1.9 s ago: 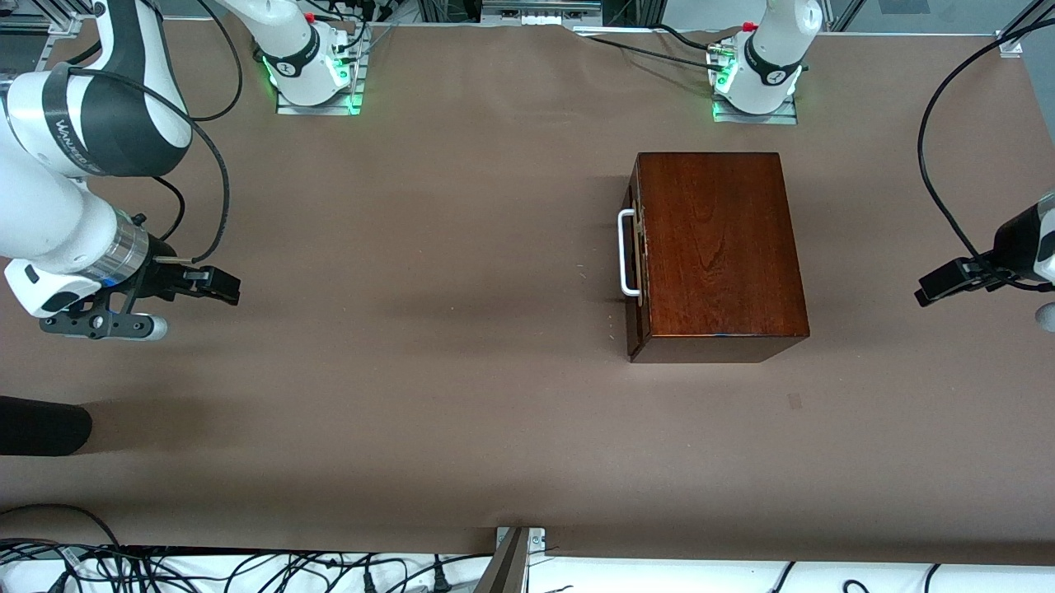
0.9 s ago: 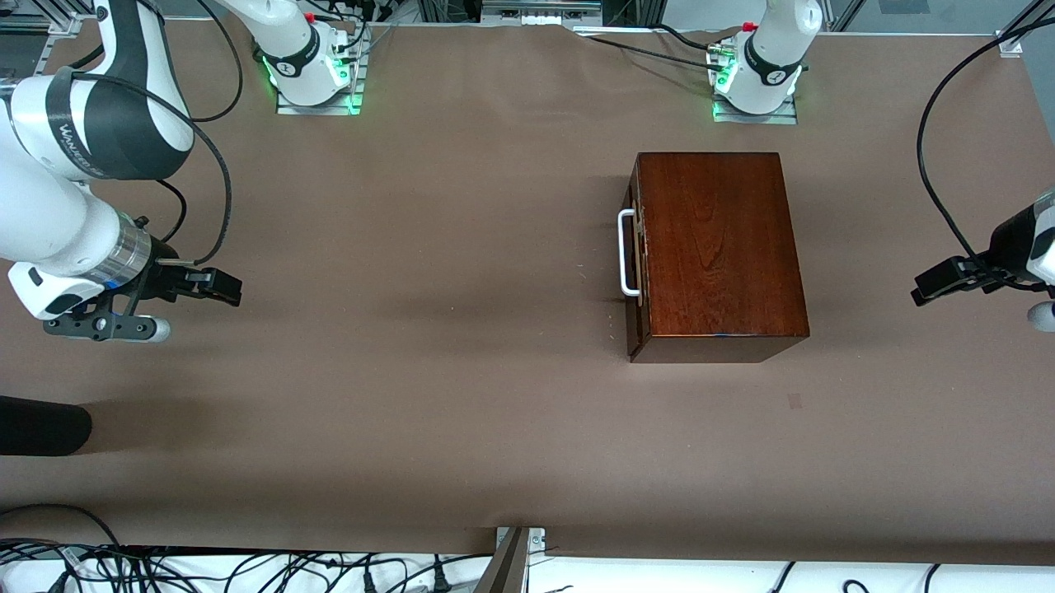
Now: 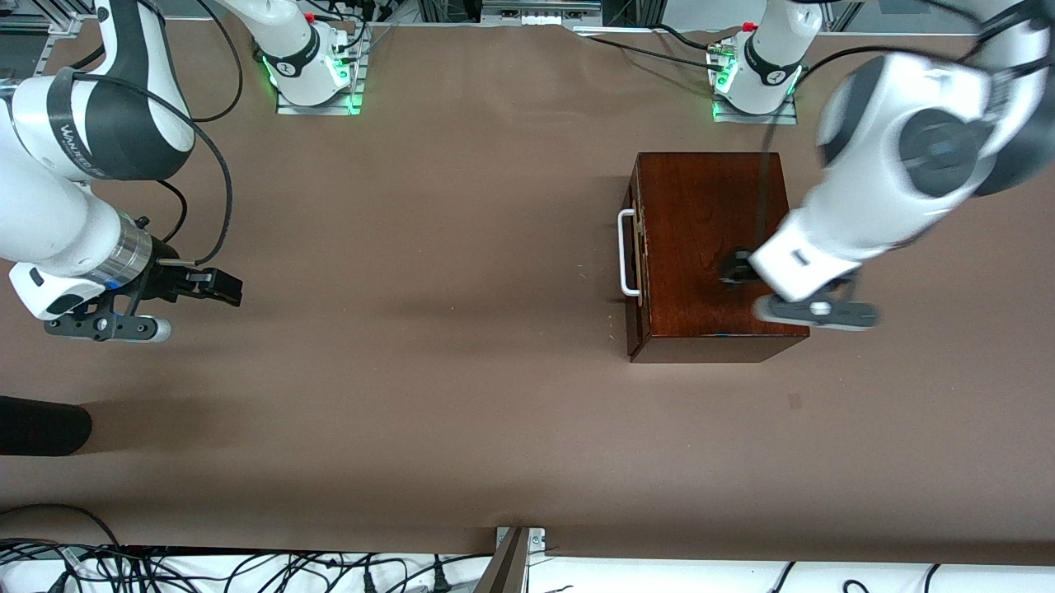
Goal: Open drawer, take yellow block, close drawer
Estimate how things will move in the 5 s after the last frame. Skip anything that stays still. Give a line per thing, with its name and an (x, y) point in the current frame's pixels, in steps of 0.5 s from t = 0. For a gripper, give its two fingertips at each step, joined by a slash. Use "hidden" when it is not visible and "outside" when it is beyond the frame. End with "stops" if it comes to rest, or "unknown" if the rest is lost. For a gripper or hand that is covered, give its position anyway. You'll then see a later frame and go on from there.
robot's left gripper: (725, 283)/(785, 290) (606, 278)/(661, 279) (582, 240)/(632, 237) (570, 247)/(618, 244) (582, 259)/(628, 256) (582, 260)/(627, 257) (581, 263)/(625, 262) (581, 262)/(626, 261) (585, 253)/(632, 251) (587, 251)/(634, 249) (573, 241)/(619, 237)

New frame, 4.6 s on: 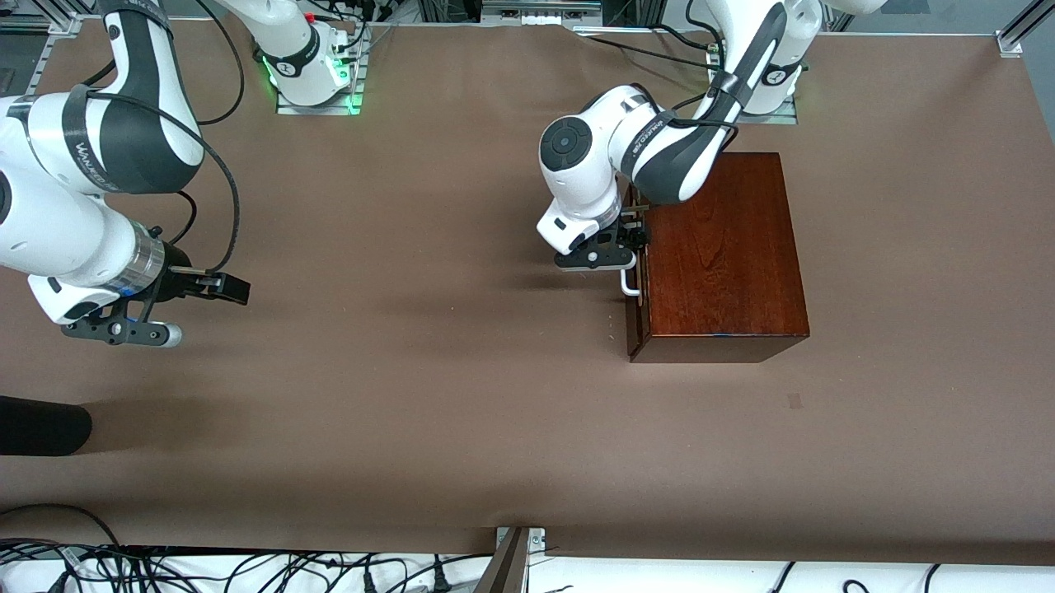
wooden drawer with white handle: (702, 254) (702, 254) (702, 254) (702, 254) (702, 254) (680, 254) (660, 254) (641, 254) (623, 254) stops
yellow block: hidden hidden hidden hidden hidden (644, 232) (626, 232) (608, 232) (590, 232) stops
robot's left gripper: (587, 251)/(633, 249) (572, 240)/(618, 236) (579, 244)/(625, 239) (581, 245)/(626, 239) (577, 247)/(622, 242) (553, 251)/(597, 244) (534, 251)/(578, 244) (517, 247)/(561, 239) (499, 242)/(543, 235) (495, 241)/(539, 235) (482, 233)/(527, 226)

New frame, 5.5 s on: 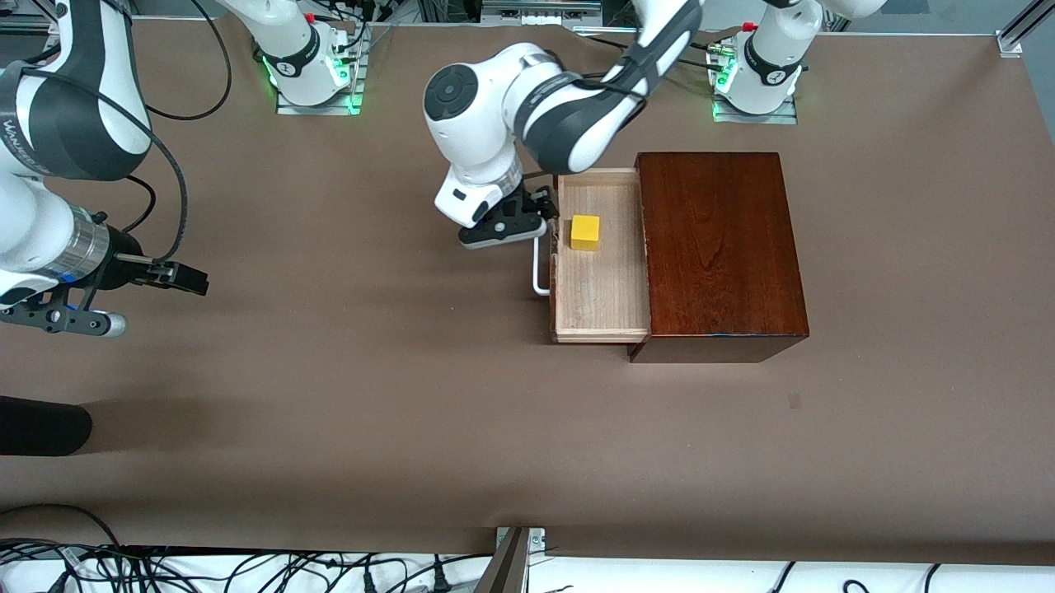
robot's left gripper: (496, 236)/(544, 227) (573, 271)/(631, 261) (710, 280)/(773, 264) (869, 286)/(930, 274) (867, 254)/(929, 243) (854, 230)/(915, 221) (845, 231)/(907, 226) (856, 228)/(922, 228) (860, 230)/(926, 232) (874, 232)/(940, 232) (874, 232)/(941, 232)
robot's right gripper: (145, 279)/(203, 289) (220, 274)/(278, 273) (334, 241)/(391, 224) (455, 195)/(505, 163) (541, 181)/(581, 143) (566, 220)/(592, 177) (574, 234)/(591, 189) (581, 244)/(593, 200) (582, 252)/(593, 210) (585, 252)/(594, 210) (584, 257)/(592, 219)

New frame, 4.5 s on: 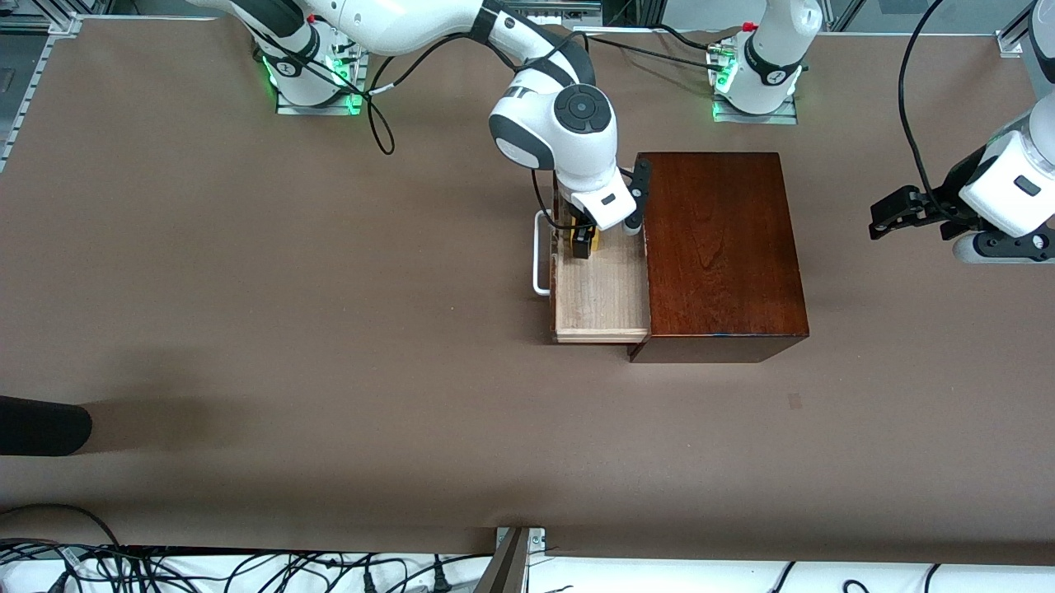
yellow block: (585, 232) (583, 234) (581, 236) (576, 223) hidden (401, 270) (334, 274) (274, 282) (253, 284) stops
robot's left gripper: (874, 232)/(940, 232) (874, 232)/(941, 232) (875, 232)/(941, 232) (874, 233)/(940, 233) (870, 239)/(936, 240) (860, 237)/(927, 239) (833, 231)/(899, 231) (728, 232)/(787, 219) (634, 249)/(683, 223) (543, 260)/(579, 225) (500, 259)/(523, 219)
robot's right gripper: (585, 252)/(594, 210) (584, 257)/(592, 219) (584, 252)/(589, 228) (578, 238)/(584, 212) (535, 249)/(548, 221) (407, 281)/(433, 258) (325, 296)/(355, 279) (256, 291)/(286, 282) (237, 289)/(264, 285) (239, 288)/(265, 288) (250, 290)/(274, 290)

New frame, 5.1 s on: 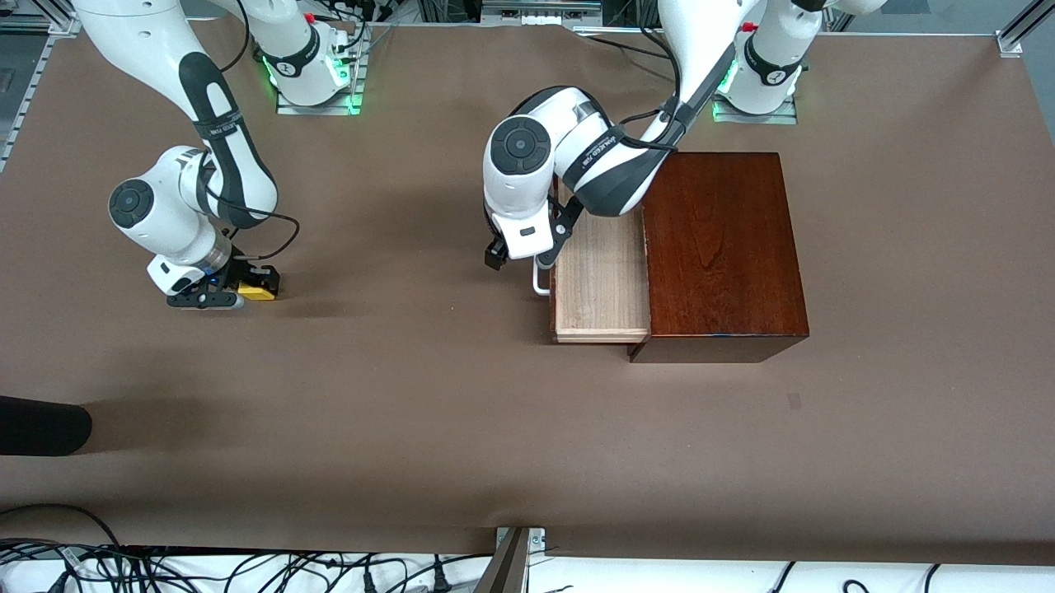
wooden drawer with white handle: (618, 254) (618, 254) (618, 254) (618, 254) (618, 254) (618, 254) (627, 254) (665, 254) (698, 254) stops
robot's left gripper: (498, 259)/(521, 219) (519, 281)/(540, 240) (534, 287)/(557, 246) (530, 282)/(554, 242) (510, 257)/(533, 217) (519, 256)/(541, 217) (524, 259)/(548, 221) (558, 276)/(585, 238) (599, 284)/(628, 246) (593, 276)/(624, 238) (609, 245)/(645, 205)
robot's right gripper: (250, 290)/(274, 290) (248, 291)/(272, 291) (236, 292)/(277, 292) (236, 283)/(276, 281) (216, 292)/(259, 286) (203, 299)/(252, 289) (202, 287)/(255, 278) (191, 281)/(247, 274) (151, 255)/(210, 252) (107, 223)/(169, 225) (106, 220)/(168, 223)

